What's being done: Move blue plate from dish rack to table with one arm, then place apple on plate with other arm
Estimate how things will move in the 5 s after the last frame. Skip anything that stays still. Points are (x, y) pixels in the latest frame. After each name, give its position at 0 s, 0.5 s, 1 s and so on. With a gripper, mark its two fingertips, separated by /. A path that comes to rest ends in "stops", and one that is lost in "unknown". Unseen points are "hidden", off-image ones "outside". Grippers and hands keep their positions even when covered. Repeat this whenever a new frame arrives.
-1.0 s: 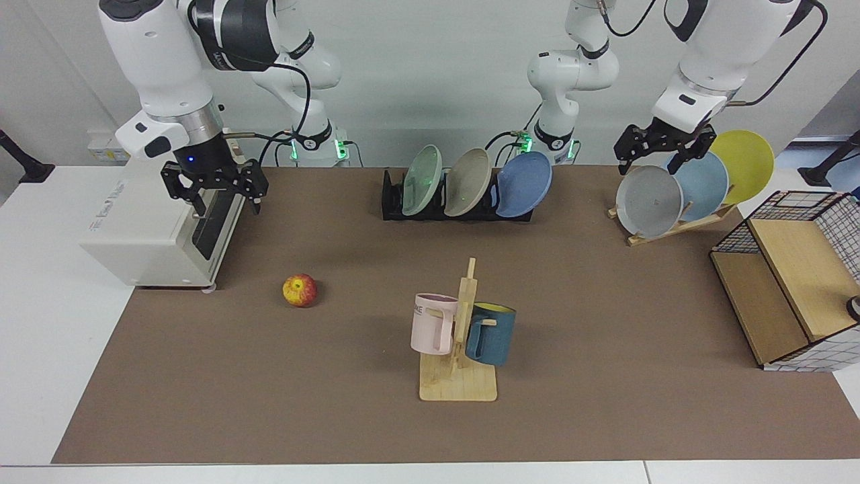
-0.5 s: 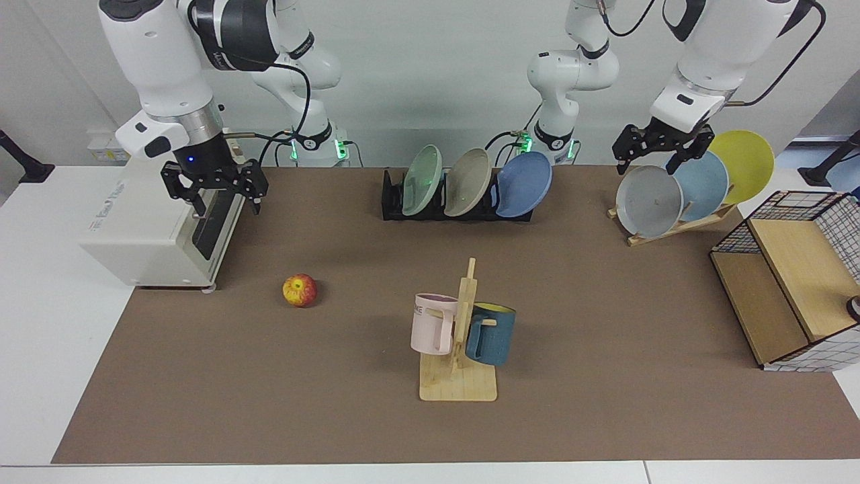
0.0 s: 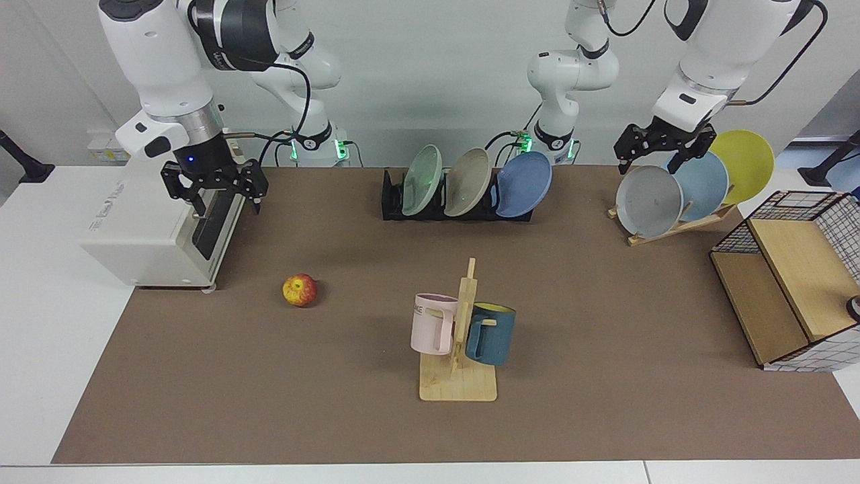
blue plate: (523, 184) (523, 184) (523, 184) (523, 184) (523, 184) (521, 183) (530, 175) (543, 183) (528, 220) (493, 261) (459, 270)
red and yellow apple: (300, 289) (300, 289) (300, 289) (300, 289) (300, 289) (300, 289) (300, 289) (300, 289) (300, 289) (295, 285) (276, 265)
robot's left gripper: (623, 172)/(669, 171) (622, 172)/(668, 171) (600, 166)/(643, 167) (548, 177)/(585, 181) (524, 180)/(557, 185) (525, 178)/(543, 182) (543, 166)/(548, 167) (558, 175)/(563, 176) (546, 221)/(549, 223) (504, 258)/(507, 259) (472, 261)/(490, 267)
robot's right gripper: (206, 214)/(256, 213) (206, 214)/(256, 213) (206, 214)/(256, 213) (206, 214)/(256, 213) (206, 214)/(256, 213) (205, 214)/(255, 213) (239, 251)/(285, 248) (272, 287)/(312, 284) (282, 296)/(319, 293) (285, 296)/(315, 294) (258, 269)/(294, 267)

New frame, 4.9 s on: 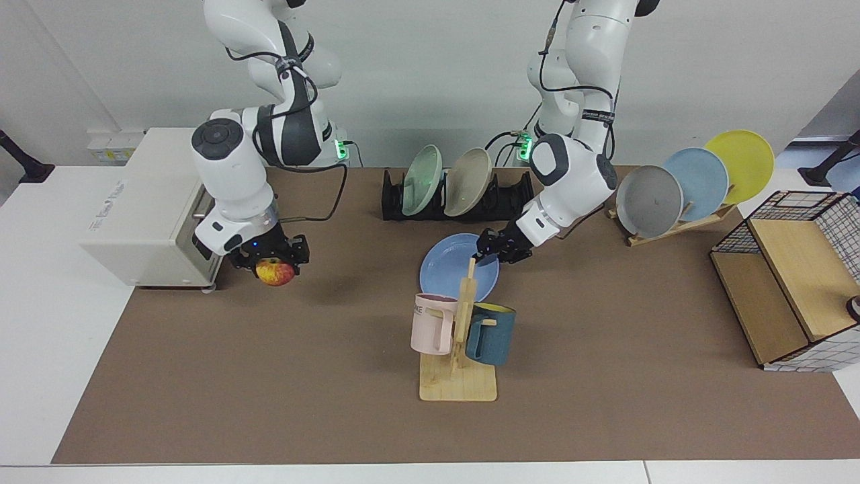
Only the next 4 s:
red and yellow apple: (275, 269) (279, 245) (326, 234) (402, 232) (447, 247) (449, 258) stops
robot's left gripper: (474, 262)/(487, 267) (483, 261)/(511, 267) (548, 212)/(588, 217) (575, 192)/(619, 196) (579, 192)/(624, 195) (589, 190)/(634, 192) (611, 192)/(656, 192) (619, 189)/(664, 188) (619, 189)/(664, 188)
robot's right gripper: (262, 276)/(297, 273) (251, 244)/(290, 242) (311, 240)/(347, 238) (390, 237)/(423, 238) (433, 249)/(462, 253) (435, 261)/(464, 265) (433, 265)/(467, 269) (407, 250)/(447, 253) (293, 265)/(340, 259)

